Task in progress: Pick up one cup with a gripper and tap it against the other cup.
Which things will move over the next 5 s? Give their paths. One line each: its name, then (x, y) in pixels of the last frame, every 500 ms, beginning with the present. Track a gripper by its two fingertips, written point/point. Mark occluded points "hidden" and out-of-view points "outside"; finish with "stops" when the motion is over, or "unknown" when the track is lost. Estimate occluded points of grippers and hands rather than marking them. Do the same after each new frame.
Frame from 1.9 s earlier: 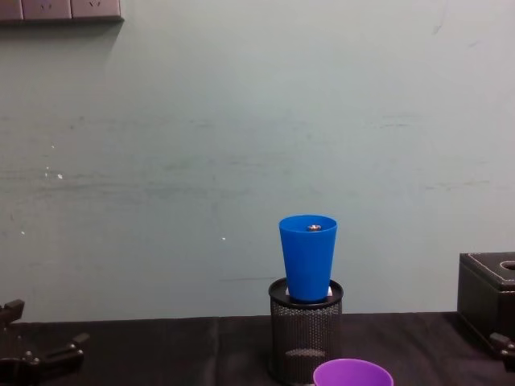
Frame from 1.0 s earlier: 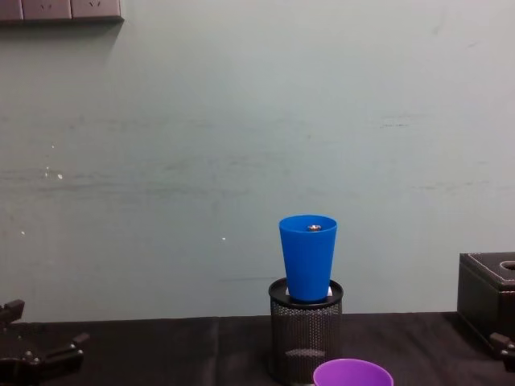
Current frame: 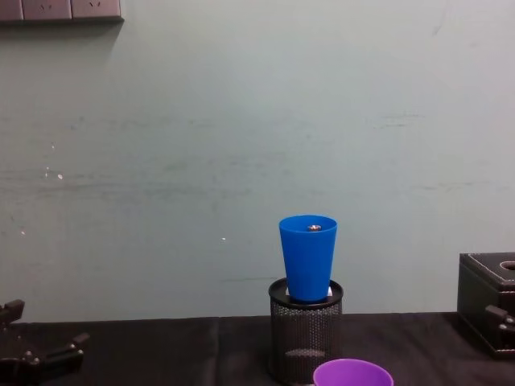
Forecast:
purple plastic cup: (350, 384) (350, 384) (350, 384) (350, 384) (350, 384) (350, 384) (351, 384) (351, 384) (351, 341) (337, 279) (334, 277)
robot's right gripper: (490, 316)/outside (452, 381)/(508, 337) outside/(441, 374) outside/(405, 373) outside/(382, 372) outside/(370, 369) outside/(368, 369) outside/(362, 371) (324, 321)/(360, 297) (310, 254)/(345, 236) (307, 253)/(343, 234)

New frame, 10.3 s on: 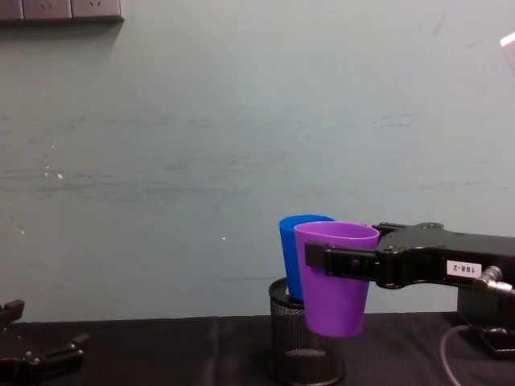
purple plastic cup: (336, 278) (336, 278) (336, 278) (336, 278) (332, 277) (323, 266) (314, 255) (316, 240) (319, 230) stops
blue plastic cup: (308, 257) (308, 257) (308, 257) (308, 257) (308, 257) (308, 257) hidden hidden (311, 244) stops
robot's right gripper: (308, 254)/(344, 236) (308, 254)/(344, 236) (308, 254)/(344, 236) (308, 254)/(344, 236) (305, 253)/(341, 236) (298, 240)/(333, 227) (287, 235)/(322, 221) (292, 219)/(327, 207) (296, 209)/(330, 197) stops

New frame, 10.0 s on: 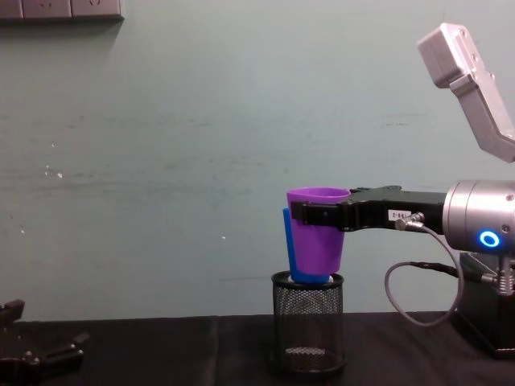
purple plastic cup: (318, 230) (318, 230) (318, 230) (318, 230) (318, 230) (318, 230) (318, 230) (318, 230) (324, 257) (332, 291) (339, 329)
blue plastic cup: (310, 244) (310, 244) (310, 244) (310, 244) (310, 244) (310, 244) (310, 244) (310, 244) (310, 248) (310, 254) (310, 257)
robot's right gripper: (295, 210)/(329, 198) (295, 210)/(329, 198) (295, 210)/(329, 198) (295, 210)/(329, 198) (295, 210)/(329, 198) (295, 210)/(329, 198) (295, 210)/(329, 198) (295, 210)/(329, 198) (284, 205)/(321, 193) (289, 253)/(328, 235) (324, 322)/(365, 299)

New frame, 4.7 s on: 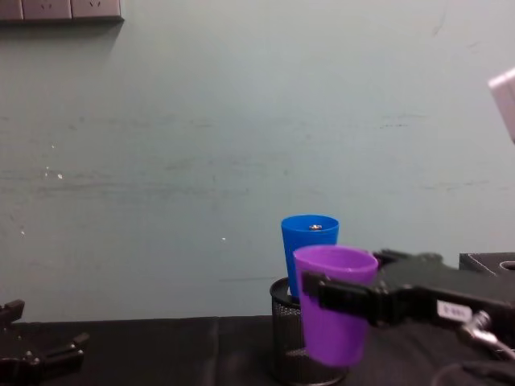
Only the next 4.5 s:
purple plastic cup: (335, 304) (342, 345) (349, 384) (355, 384) (360, 384) stops
robot's right gripper: (307, 284)/(347, 263) (324, 349)/(365, 324) (319, 379)/(362, 352) (325, 379)/(368, 352) outside/(373, 360) outside/(378, 370) outside/(378, 371) outside/(384, 355) (385, 270)/(450, 250) (449, 312)/outside

